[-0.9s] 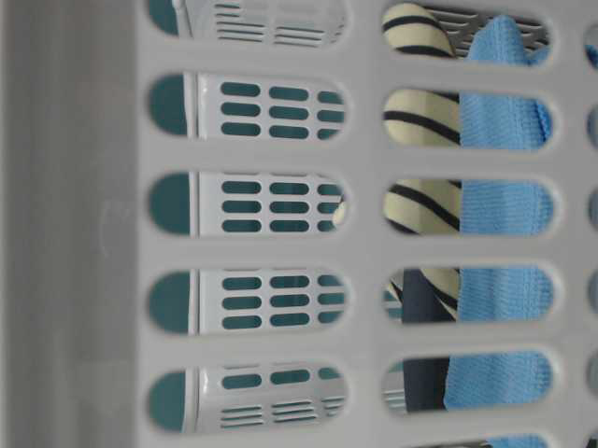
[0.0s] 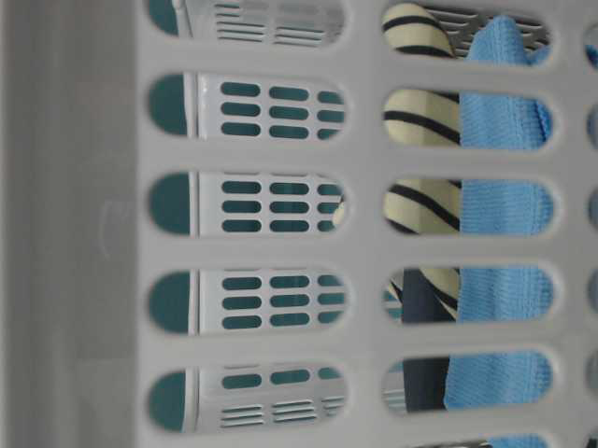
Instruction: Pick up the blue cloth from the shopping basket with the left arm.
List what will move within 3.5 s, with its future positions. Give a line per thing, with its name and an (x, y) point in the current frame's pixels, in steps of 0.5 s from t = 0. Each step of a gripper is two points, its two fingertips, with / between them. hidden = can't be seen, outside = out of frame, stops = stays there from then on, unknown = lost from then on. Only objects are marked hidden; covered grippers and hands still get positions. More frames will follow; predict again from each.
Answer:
blue cloth: (521, 238) (521, 238) (523, 242) (525, 246) (475, 248) hidden hidden hidden
gripper: outside (260, 282)/(261, 302) (387, 257)/(383, 282) (553, 225)/(543, 256) (478, 224)/(467, 250) outside outside outside

